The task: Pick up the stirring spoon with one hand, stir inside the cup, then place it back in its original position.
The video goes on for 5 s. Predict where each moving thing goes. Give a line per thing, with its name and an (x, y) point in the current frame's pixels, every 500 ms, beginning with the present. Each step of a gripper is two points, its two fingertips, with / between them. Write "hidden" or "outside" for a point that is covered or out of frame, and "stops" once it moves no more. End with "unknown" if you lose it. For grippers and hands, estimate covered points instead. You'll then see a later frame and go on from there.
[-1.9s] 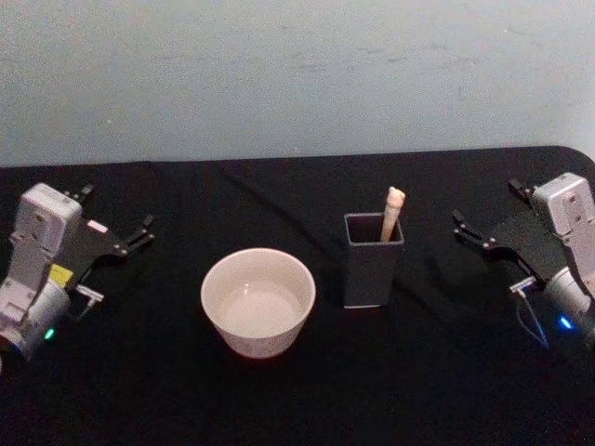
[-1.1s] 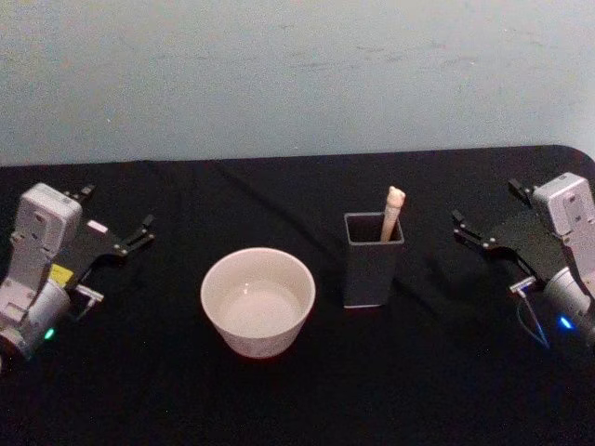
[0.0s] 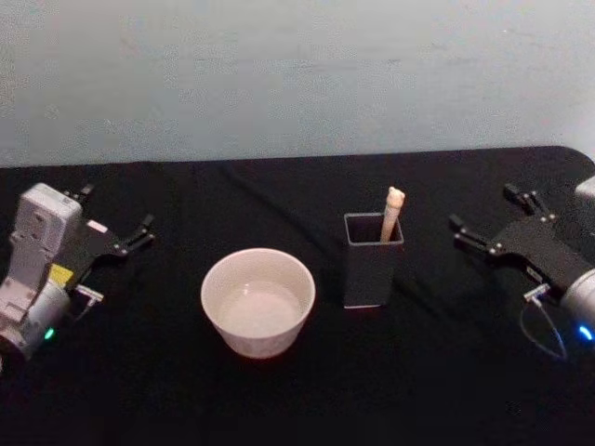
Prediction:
metal spoon with cream handle: (382, 245) (382, 245) (382, 245) (382, 245) (382, 245) (382, 245) (384, 244) (386, 242) (388, 232) (394, 198) (394, 150)
robot's right gripper: (455, 222)/(507, 192) (412, 241)/(457, 208) (388, 218)/(433, 190) (380, 208)/(423, 182) (375, 210)/(418, 183) (376, 209)/(417, 183) (384, 203)/(408, 188) (393, 199)/(402, 193) (389, 195)/(399, 189) (408, 154)/(418, 149) (420, 96)/(431, 92)

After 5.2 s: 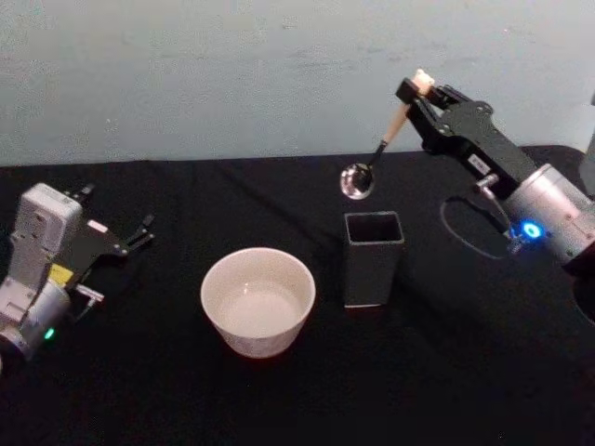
metal spoon with cream handle: (387, 136) (321, 161) (283, 220) (273, 263) (257, 259) (262, 257) (280, 256) (258, 284) (243, 259) (268, 249) (281, 257)
robot's right gripper: (407, 87)/(417, 83) (334, 112)/(343, 106) (282, 179)/(290, 170) (267, 221)/(275, 211) (244, 228)/(251, 218) (252, 201)/(261, 192) (270, 216)/(278, 206) (245, 246)/(252, 236) (232, 219)/(240, 209) (257, 199)/(266, 190) (279, 215)/(287, 205)

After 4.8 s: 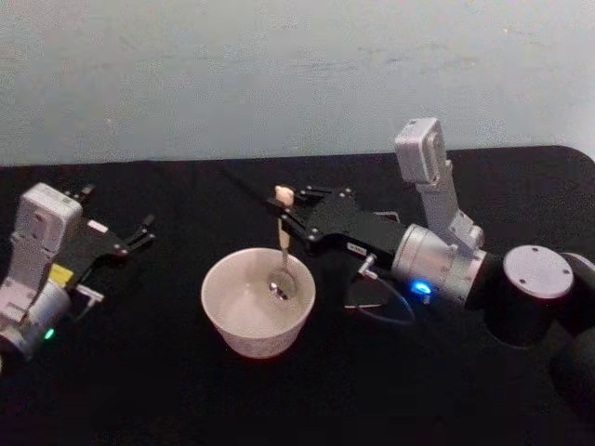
metal spoon with cream handle: (283, 243) (279, 278) (247, 287) (263, 279) (278, 271) (274, 272) (255, 269) (265, 241) (302, 201) (349, 164) (386, 166)
robot's right gripper: (275, 203)/(283, 194) (266, 242)/(274, 232) (234, 251)/(241, 240) (236, 216)/(244, 207) (272, 205)/(280, 196) (264, 243)/(272, 233) (235, 235)/(243, 224) (254, 201)/(263, 191) (303, 156)/(313, 149) (368, 100)/(379, 95) (403, 113)/(414, 107)

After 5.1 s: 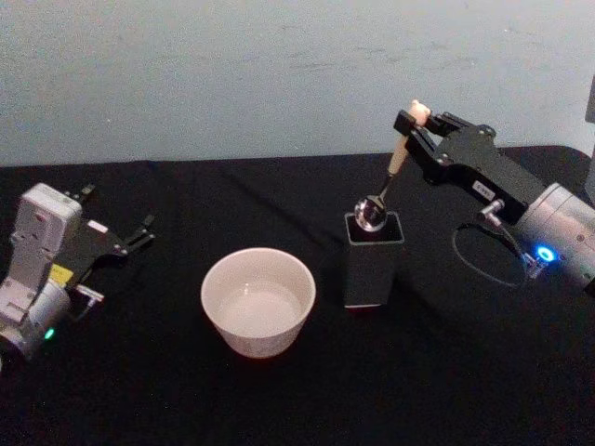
metal spoon with cream handle: (393, 166) (389, 200) (385, 226) (383, 237) (382, 239) (383, 241) (381, 245) stops
robot's right gripper: (405, 119)/(415, 113) (398, 151)/(408, 145) (390, 181)/(400, 176) (387, 193)/(397, 188) (387, 194)/(397, 189) (381, 195)/(400, 186) (371, 200)/(410, 181) (401, 151)/(452, 135) (434, 194)/(490, 180) (436, 214)/(491, 202) (436, 212)/(491, 200)

